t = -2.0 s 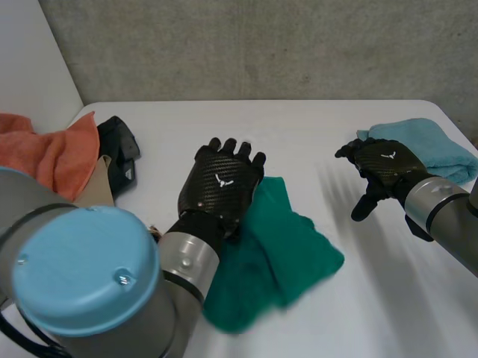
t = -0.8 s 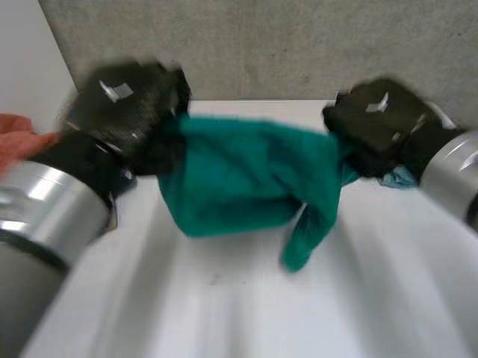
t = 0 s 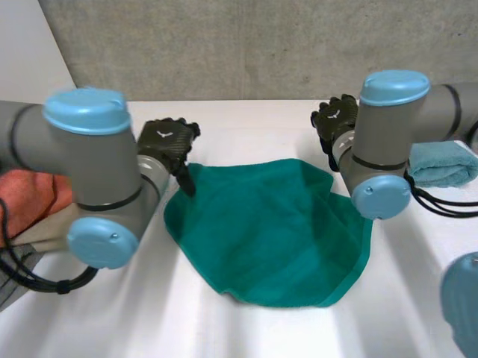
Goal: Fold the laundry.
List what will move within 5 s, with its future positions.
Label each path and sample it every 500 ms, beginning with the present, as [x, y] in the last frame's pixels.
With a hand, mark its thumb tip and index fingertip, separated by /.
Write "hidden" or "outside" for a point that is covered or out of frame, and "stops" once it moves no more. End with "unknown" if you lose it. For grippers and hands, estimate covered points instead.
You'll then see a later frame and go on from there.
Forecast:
green towel: [267, 231] [267, 231] [269, 213] [288, 186] [299, 183] [291, 190] [265, 186] [170, 172] [157, 205] [123, 254] [188, 249]
left robot hand: [190, 192]/[197, 131] [147, 227]/[154, 166] [148, 239]/[155, 177] [191, 269]/[202, 209] [215, 225]/[220, 177] [158, 170]/[168, 145] [162, 122]/[169, 99] [146, 113]/[155, 89] [127, 172]/[152, 133] [82, 224]/[116, 170] [111, 215]/[133, 178]
right robot hand: [335, 168]/[314, 121] [270, 328]/[235, 261] [317, 232]/[297, 205] [345, 151]/[326, 118] [353, 137]/[336, 104] [417, 149]/[394, 119] [390, 112]/[369, 76] [353, 139]/[341, 84] [282, 175]/[247, 118] [189, 270]/[152, 224] [251, 260]/[222, 224]

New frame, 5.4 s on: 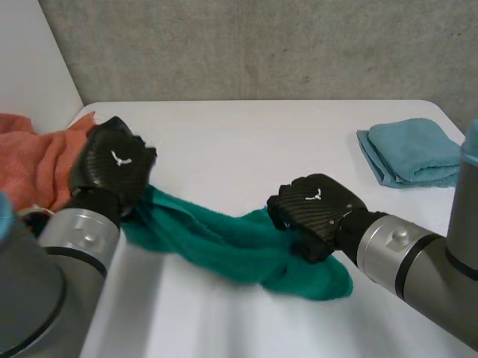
green towel: [239, 246] [235, 259] [232, 251] [234, 179] [229, 162] [257, 228] [254, 231] [252, 233] [259, 231] [276, 226] [274, 225]
left robot hand: [134, 209]/[147, 183] [139, 225]/[152, 200] [141, 214]/[153, 188] [141, 116]/[148, 88] [155, 119]/[170, 80] [236, 221]/[274, 146] [204, 247]/[235, 172] [171, 272]/[195, 198] [157, 286]/[176, 217] [169, 273]/[180, 231] [140, 223]/[152, 192]
right robot hand: [300, 252]/[279, 225] [313, 291]/[281, 248] [324, 284]/[289, 234] [334, 128]/[317, 101] [360, 121]/[344, 97] [392, 221]/[368, 200] [348, 221]/[324, 198] [304, 222]/[279, 196] [298, 209]/[277, 183] [333, 187]/[320, 164] [372, 204]/[350, 183]

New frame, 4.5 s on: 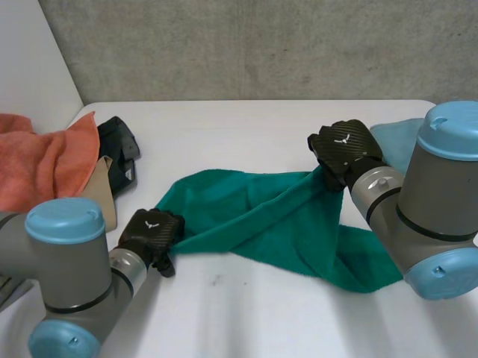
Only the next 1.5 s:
green towel: [276, 226] [274, 225] [272, 183] [269, 81]
left robot hand: [169, 273]/[180, 231] [140, 223]/[152, 192] [125, 162]/[137, 138] [130, 86]/[138, 63]
right robot hand: [333, 187]/[320, 164] [372, 204]/[350, 183] [395, 175]/[372, 154] [395, 74]/[380, 56]

